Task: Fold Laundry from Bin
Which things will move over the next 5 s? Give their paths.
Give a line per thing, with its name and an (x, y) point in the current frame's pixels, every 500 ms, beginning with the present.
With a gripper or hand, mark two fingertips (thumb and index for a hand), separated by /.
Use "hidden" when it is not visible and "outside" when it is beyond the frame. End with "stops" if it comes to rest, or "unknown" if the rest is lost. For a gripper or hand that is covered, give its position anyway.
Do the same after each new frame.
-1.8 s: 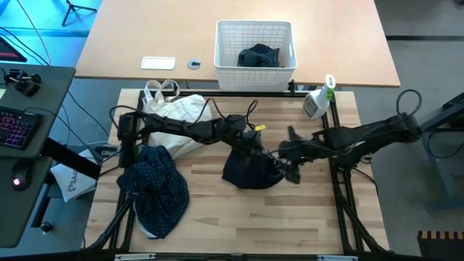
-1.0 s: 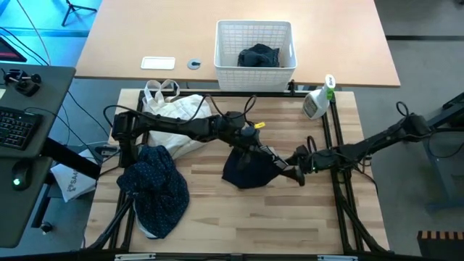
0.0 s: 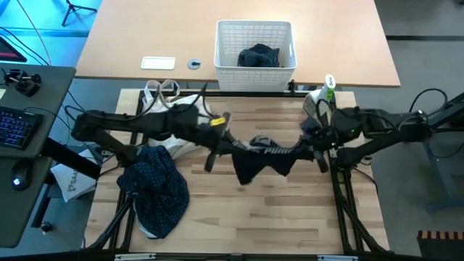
navy boxer briefs: (264, 157) (260, 134) (256, 129) (254, 163) (254, 158) stops
robot's left gripper: (247, 151)/(247, 151) (244, 137)/(244, 137) (246, 137)/(246, 137) (243, 178)/(243, 178) (239, 150)/(239, 150) (234, 153)/(234, 153) (225, 142)/(228, 145) (245, 156)/(247, 159) (232, 169)/(232, 171) (242, 153)/(244, 154) (225, 161)/(226, 162)
robot's right gripper: (286, 157)/(285, 157) (274, 135)/(274, 135) (273, 137)/(273, 137) (270, 183)/(270, 183) (269, 146)/(269, 146) (264, 143)/(264, 143) (266, 139)/(269, 135) (270, 162)/(271, 157) (280, 158)/(281, 157) (270, 151)/(275, 148) (267, 155)/(274, 151)

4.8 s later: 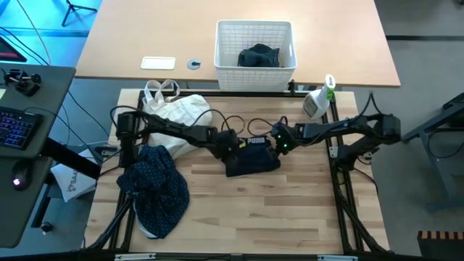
navy boxer briefs: (252, 156) (250, 157) (248, 158) (247, 160) (247, 160) (248, 161) (254, 164) (263, 171) (272, 174) (269, 174) (267, 173)
robot's left gripper: (229, 158)/(231, 160) (233, 154)/(234, 155) (223, 157)/(224, 159) (225, 163)/(227, 164) (226, 166)/(227, 167) (231, 163)/(232, 165) (251, 140)/(253, 147) (262, 145)/(262, 154) (254, 143)/(255, 153) (237, 144)/(241, 154) (236, 145)/(240, 157)
robot's right gripper: (266, 156)/(273, 152) (268, 149)/(273, 146) (262, 162)/(266, 159) (263, 154)/(266, 151) (260, 154)/(266, 150) (259, 160)/(260, 159) (265, 156)/(265, 156) (270, 173)/(270, 172) (288, 150)/(288, 150) (283, 160)/(283, 160) (271, 168)/(271, 168)

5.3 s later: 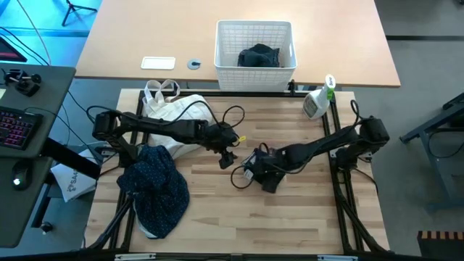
navy boxer briefs: (265, 173) (264, 173) (263, 173) (263, 173) (263, 173) (263, 173) (263, 174) (264, 174) (246, 127) (241, 81) (252, 37)
robot's left gripper: (233, 146)/(237, 157) (230, 152)/(234, 162) (237, 159)/(242, 169) (235, 142)/(241, 152) (256, 149)/(260, 156) (249, 155)/(255, 160) (235, 137)/(240, 145) (229, 146)/(234, 156) (204, 131)/(208, 143) (192, 102)/(201, 113) (187, 86)/(197, 94)
robot's right gripper: (262, 178)/(263, 172) (266, 168)/(270, 160) (257, 161)/(257, 161) (244, 160)/(244, 160) (263, 169)/(263, 168) (272, 185)/(272, 185) (270, 175)/(271, 174) (266, 176)/(271, 171) (249, 159)/(249, 158) (256, 50)/(256, 50) (256, 35)/(256, 35)

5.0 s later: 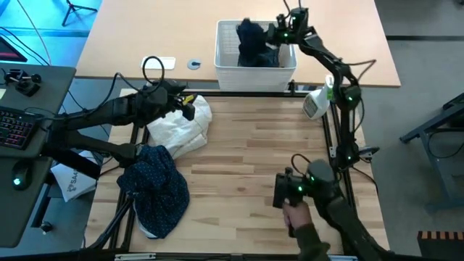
navy boxer briefs: (252, 37) (261, 50) (265, 51) stops
blue dotted shirt: (155, 191) (155, 191) (155, 191) (155, 191) (155, 191) (155, 191) (155, 191) (186, 187) (218, 182) (260, 162) (271, 136)
human hand: (285, 204)/(294, 196) (303, 197)/(312, 191) (302, 203)/(312, 194) (283, 204)/(291, 196) (284, 204)/(291, 195) (298, 244)/(307, 233) outside outside outside outside outside
robot's left gripper: (187, 86)/(197, 94) (185, 85)/(196, 91) (185, 86)/(196, 90) (185, 85)/(196, 90) (187, 87)/(197, 92) (194, 119)/(200, 126) (152, 163)/(160, 171) (144, 167)/(148, 177) (196, 180)/(196, 180) (242, 103)/(242, 103) (245, 95)/(246, 95)
robot's right gripper: (256, 35)/(256, 35) (267, 43)/(270, 46) (274, 39)/(277, 39) (262, 59)/(262, 59) (262, 55)/(264, 54) (261, 48)/(266, 45) (244, 133)/(243, 129) (254, 147)/(254, 143) (279, 133)/(279, 128) (292, 135)/(293, 131) (276, 153)/(276, 147)

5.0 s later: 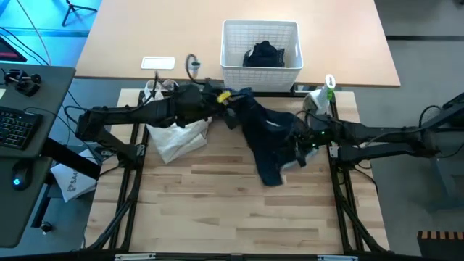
blue dotted shirt: (271, 136) (247, 152) (232, 144) (224, 140) (229, 145) (238, 154) (243, 158) (247, 161) (248, 162) (247, 162) (239, 157)
robot's left gripper: (245, 95)/(246, 95) (226, 66)/(226, 66) (226, 88)/(227, 89) (230, 94)/(230, 94) (223, 98)/(223, 99) (200, 88)/(200, 89) (196, 114)/(199, 115) (218, 134)/(221, 139) (230, 150)/(233, 155) (224, 141)/(224, 141) (192, 119)/(192, 119)
robot's right gripper: (276, 153)/(276, 147) (285, 104)/(288, 97) (266, 143)/(269, 133) (237, 132)/(244, 125) (238, 124)/(238, 124) (285, 108)/(285, 108) (283, 122)/(283, 122) (275, 143)/(279, 138) (289, 164)/(296, 162) (288, 162)/(290, 161) (304, 163)/(304, 163)

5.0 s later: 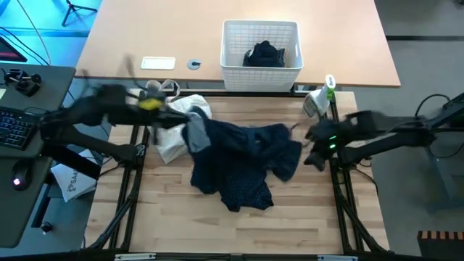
blue dotted shirt: (239, 157) (218, 166) (220, 166) (223, 167) (220, 154) (218, 156) (207, 153) (226, 142) (239, 140) (241, 151) (244, 162)
robot's left gripper: (192, 119)/(192, 119) (175, 108)/(175, 108) (183, 115)/(183, 115) (188, 121)/(188, 121) (143, 114)/(143, 114) (35, 85)/(35, 85) (21, 98)/(21, 98) (145, 65)/(145, 65) (175, 112)/(175, 112) (167, 89)/(167, 89) (168, 102)/(168, 102)
robot's right gripper: (304, 163)/(304, 163) (287, 141)/(288, 140) (229, 138)/(232, 130) (240, 143)/(241, 142) (278, 157)/(278, 157) (394, 119)/(394, 119) (446, 117)/(446, 117) (335, 91)/(335, 91) (321, 143)/(321, 143) (327, 112)/(327, 112) (321, 122)/(321, 122)

